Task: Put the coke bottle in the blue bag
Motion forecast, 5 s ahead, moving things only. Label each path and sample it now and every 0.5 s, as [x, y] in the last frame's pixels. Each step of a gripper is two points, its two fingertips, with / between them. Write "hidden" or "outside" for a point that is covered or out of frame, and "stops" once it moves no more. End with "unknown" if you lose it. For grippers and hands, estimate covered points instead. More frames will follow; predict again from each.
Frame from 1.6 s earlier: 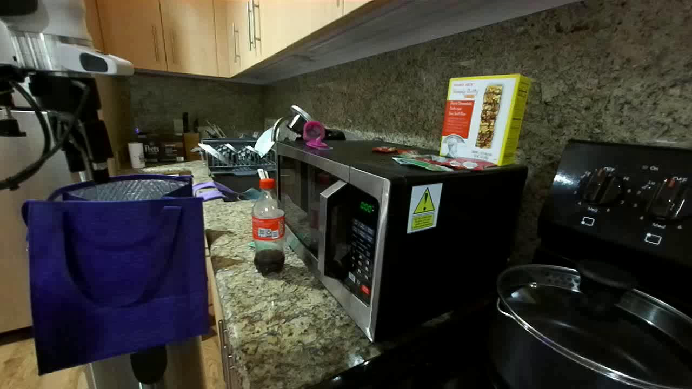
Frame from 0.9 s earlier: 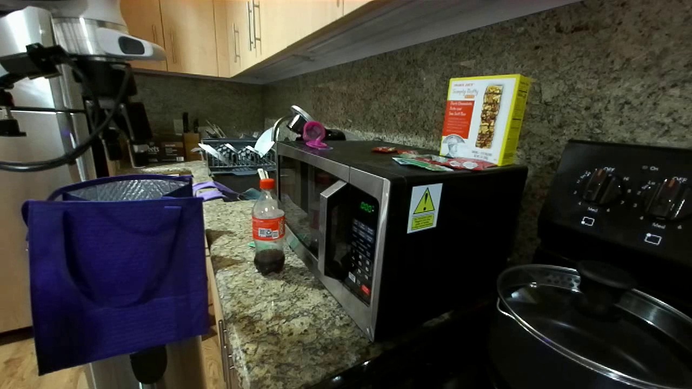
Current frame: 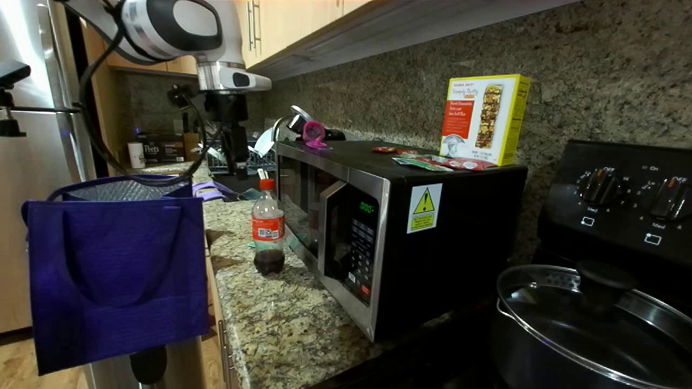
gripper: [243, 180]/[235, 173] [265, 184]/[257, 177] [273, 188]/[267, 182] [278, 193]/[275, 188] [274, 191]/[274, 191] [273, 192]/[271, 189] [274, 191]/[268, 183] [274, 189]/[268, 180] [273, 194]/[267, 184] [272, 201]/[270, 194] [272, 199]/[270, 195]

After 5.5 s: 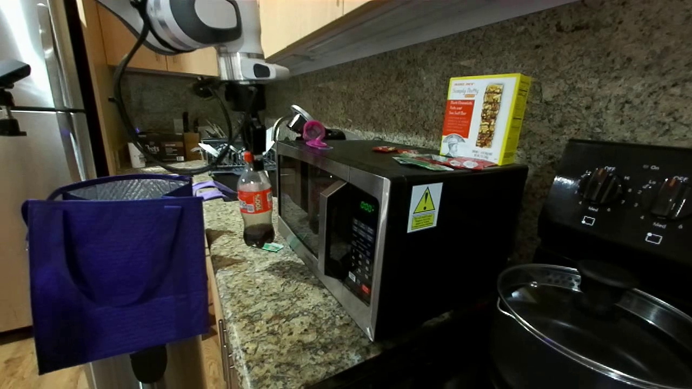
coke bottle with red cap: [255, 202] [184, 161] [157, 178] [134, 200] [110, 223] [111, 243] hidden hidden hidden hidden hidden
gripper: [259, 171]/[256, 168] [193, 126]/[185, 125] [126, 110]/[114, 110] [109, 125]/[95, 125] [116, 179]/[102, 177] [120, 206]/[106, 205] [125, 231]/[110, 233] [127, 238]/[99, 241] [139, 216]/[102, 219] [150, 153]/[115, 157] [162, 104]/[137, 113]

